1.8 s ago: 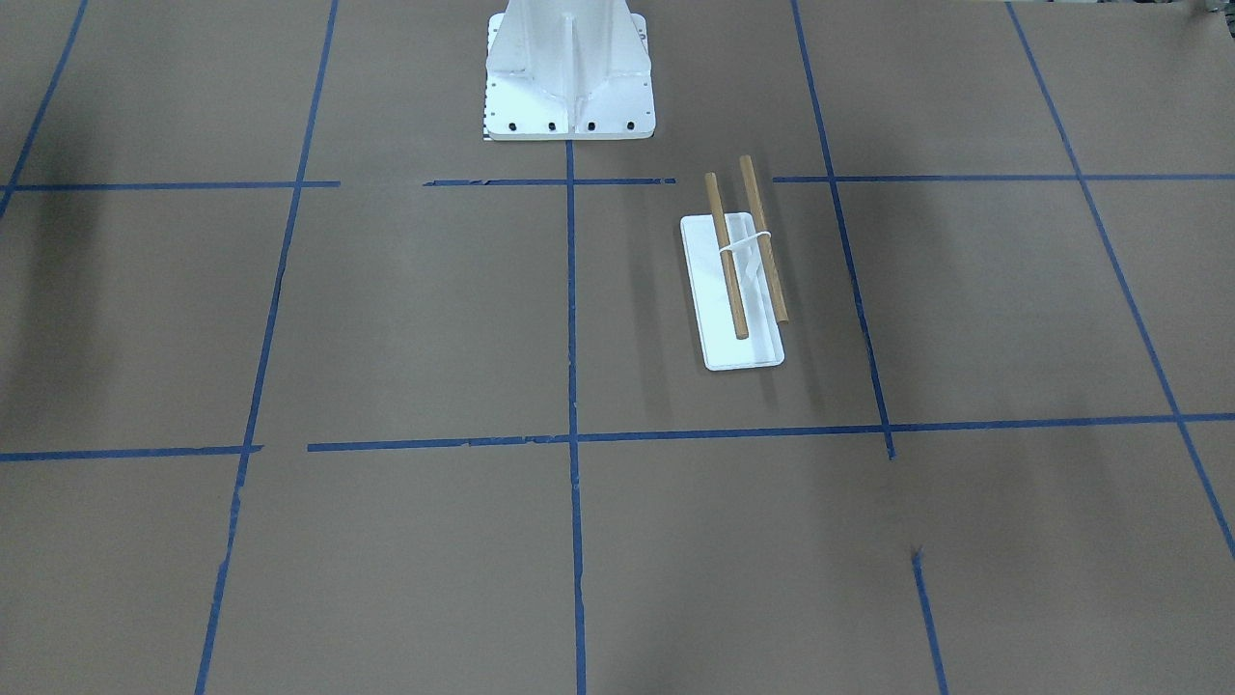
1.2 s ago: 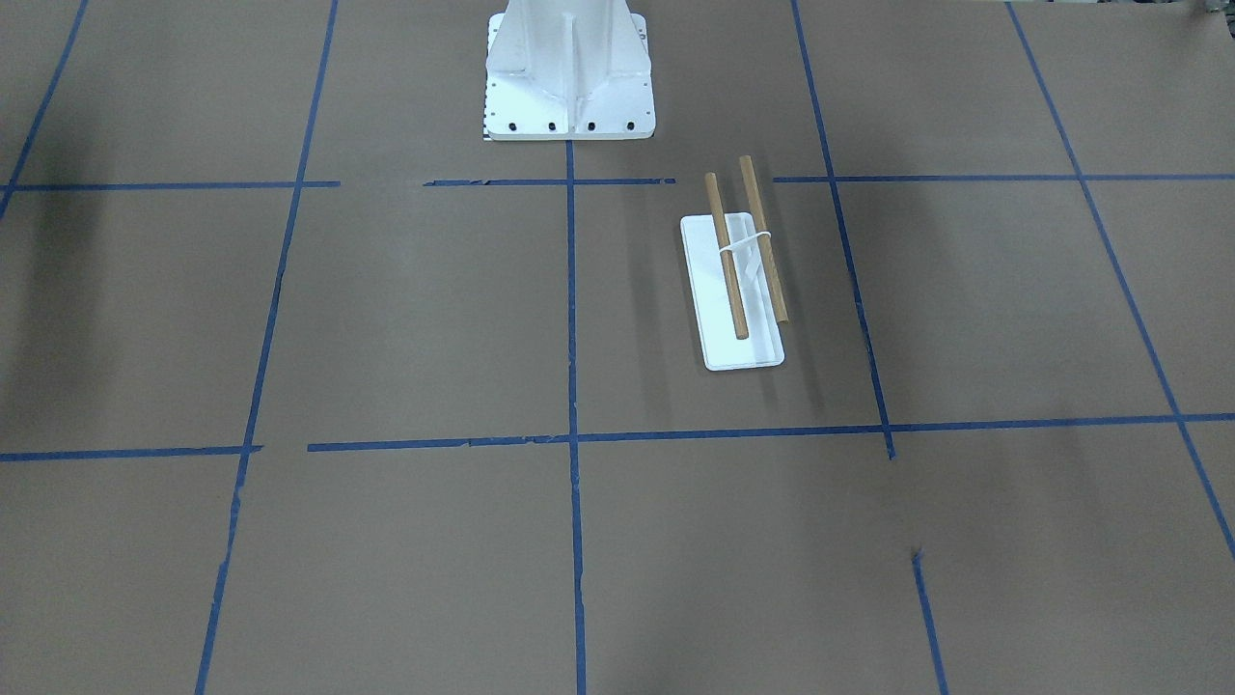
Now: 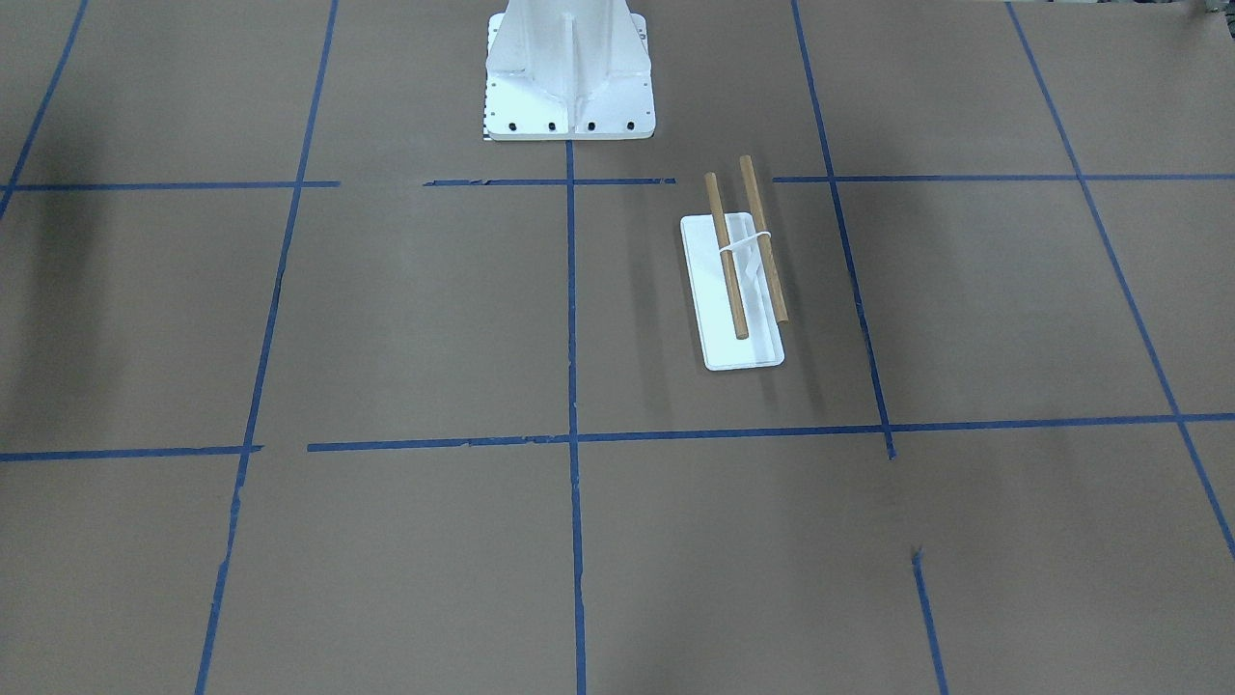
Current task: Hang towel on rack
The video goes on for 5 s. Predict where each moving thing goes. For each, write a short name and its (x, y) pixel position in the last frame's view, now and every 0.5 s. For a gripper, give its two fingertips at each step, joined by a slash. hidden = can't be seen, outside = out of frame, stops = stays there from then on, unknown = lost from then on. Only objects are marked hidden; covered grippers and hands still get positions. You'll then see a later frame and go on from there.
purple towel: hidden hidden hidden hidden hidden hidden hidden hidden hidden (469, 245) (503, 239)
robot's left gripper: outside outside outside outside outside outside outside outside outside outside/(1191, 239) (1056, 250)/(1015, 242)
robot's right gripper: outside outside outside outside outside outside outside outside (65, 253)/(64, 253) (368, 201)/(366, 201) (501, 163)/(500, 163)

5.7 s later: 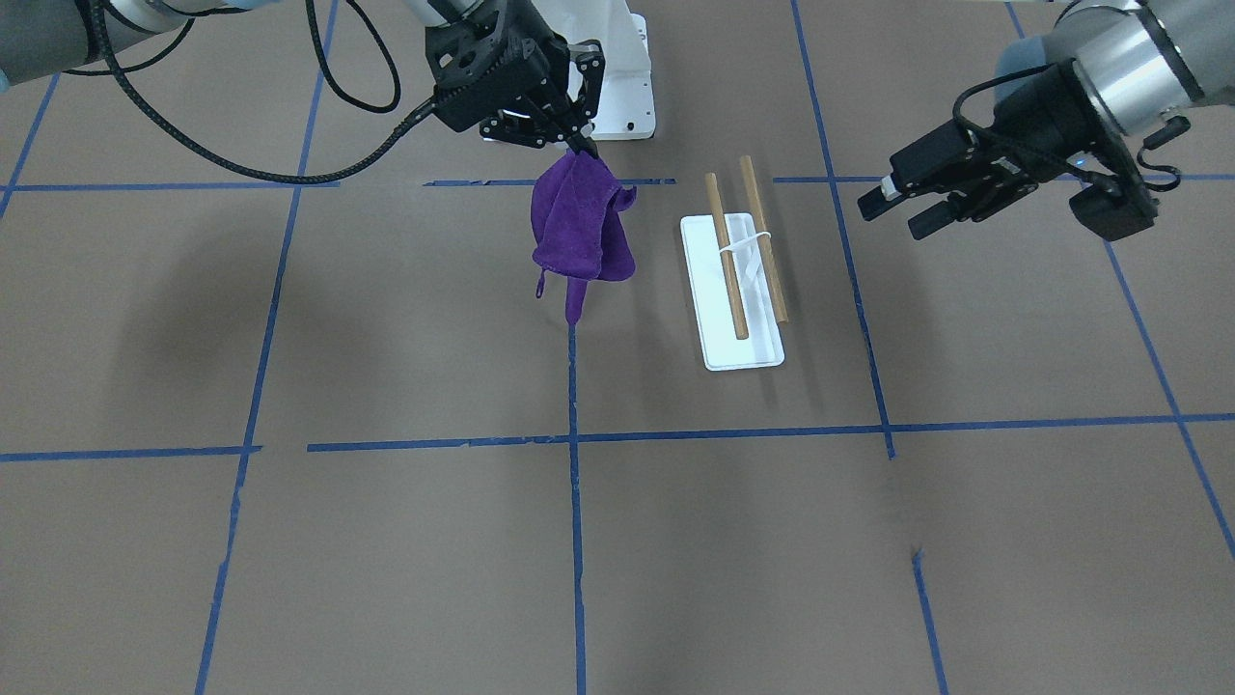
purple towel: (581, 226) (628, 215) (629, 213) (626, 219) (624, 232) (622, 246) (619, 243) (640, 241) (703, 252) (767, 263) (754, 272)
robot's left gripper: (906, 232)/(860, 212) (767, 206)/(719, 203) (711, 197)/(663, 200) (663, 174)/(619, 177) (639, 176)/(629, 177) (635, 180)/(633, 180) (631, 175)/(630, 175) (679, 171)/(677, 171) (826, 218)/(825, 218) (879, 233)/(878, 233) (914, 239)/(893, 244)
robot's right gripper: (592, 156)/(591, 157) (627, 149)/(625, 150) (636, 146)/(634, 147) (637, 146)/(635, 147) (632, 146)/(631, 147) (632, 147)/(625, 151) (595, 108)/(541, 144) (450, 129)/(378, 165) (276, 240)/(197, 253) (227, 259)/(146, 268) (205, 267)/(123, 274)

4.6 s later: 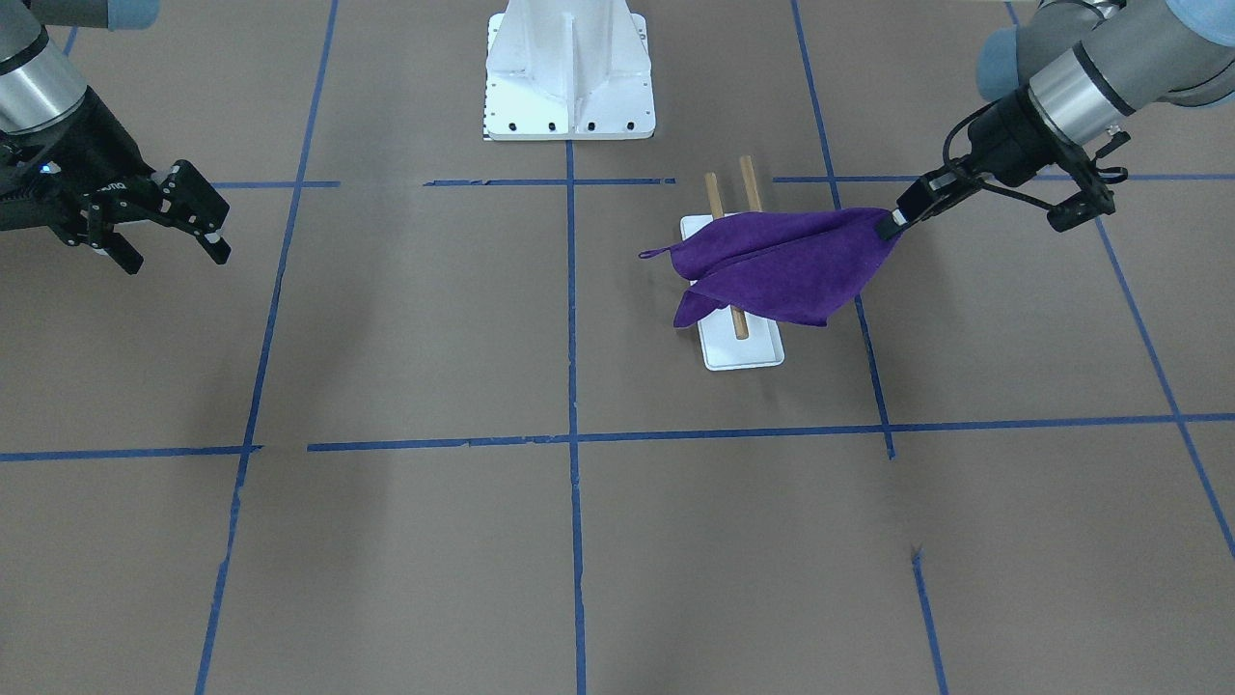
purple towel: (776, 265) (751, 273) (741, 276) stops
robot's left gripper: (880, 234)/(878, 235) (925, 238)/(900, 243) (1041, 261)/(998, 253) outside/(1173, 263) outside outside outside outside outside outside outside
robot's right gripper: (225, 259)/(144, 269) (196, 269)/(114, 276) (67, 276)/outside outside outside outside outside outside outside outside outside

